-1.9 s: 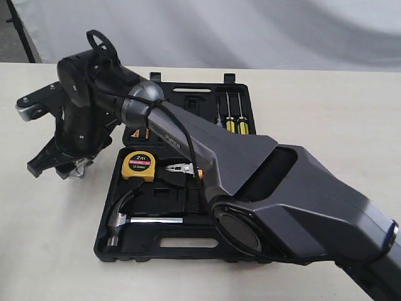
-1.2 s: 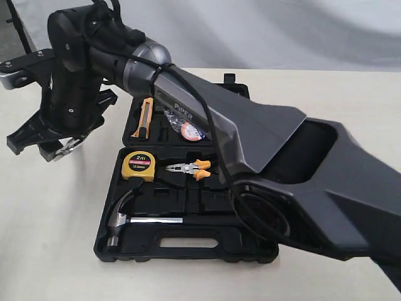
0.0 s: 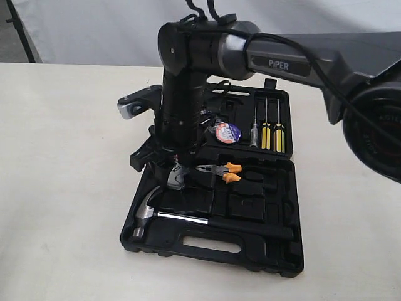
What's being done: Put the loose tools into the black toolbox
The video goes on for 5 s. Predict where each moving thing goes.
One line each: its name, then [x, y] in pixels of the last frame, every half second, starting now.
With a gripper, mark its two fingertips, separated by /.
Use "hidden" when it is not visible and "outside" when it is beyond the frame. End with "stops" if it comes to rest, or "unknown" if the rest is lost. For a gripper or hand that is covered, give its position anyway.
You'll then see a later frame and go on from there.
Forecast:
adjustable wrench: [180, 161] [181, 163] [182, 166] [195, 154] [212, 145] [206, 176] [191, 180] stops
robot's right gripper: [160, 184]/[183, 168] [158, 186]/[193, 165] [159, 165]/[187, 152] [171, 163]/[182, 158] [202, 137]/[216, 133] [195, 169]/[208, 176] [169, 145]/[193, 150] [183, 160]/[187, 140] [209, 185]/[196, 169] [207, 186]/[189, 167] [197, 162]/[196, 161]

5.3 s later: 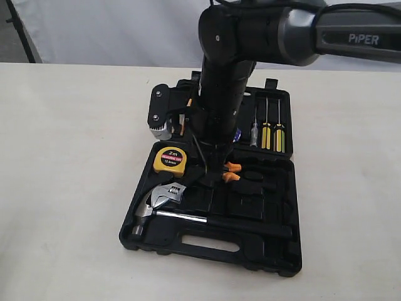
adjustable wrench: [190, 180] [190, 180] [189, 180] [194, 182] [195, 182] [198, 179] [211, 167] [219, 173] [223, 184] [223, 189] [224, 193]
robot's right gripper: [205, 164]/[205, 164] [195, 180]/[188, 160] [195, 189]/[188, 173] [197, 156]/[197, 156] [193, 178]/[193, 161] [192, 195]/[190, 177] [199, 188]/[200, 176] [204, 179]/[209, 168] [219, 185]/[223, 174] [217, 187]/[217, 187] [197, 185]/[197, 185]

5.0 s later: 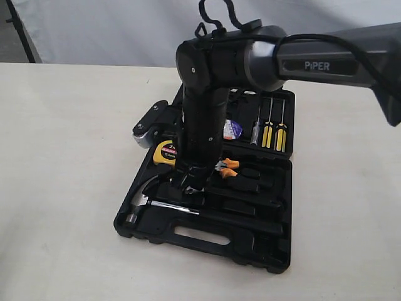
adjustable wrench: [224, 193] [223, 193] [223, 193] [220, 192] [215, 191] [209, 189] [205, 188] [202, 188] stops
black toolbox: [214, 173] [214, 173] [214, 173] [212, 172] [205, 170] [199, 168] [194, 166] stops
robot's right gripper: [197, 185]/[197, 185] [194, 194]/[194, 194] [185, 185]/[185, 185] [199, 193]/[199, 193] [242, 123]/[242, 123] [298, 146]/[298, 146] [261, 132]/[261, 132] [306, 116]/[306, 116] [373, 173]/[373, 173] outside outside

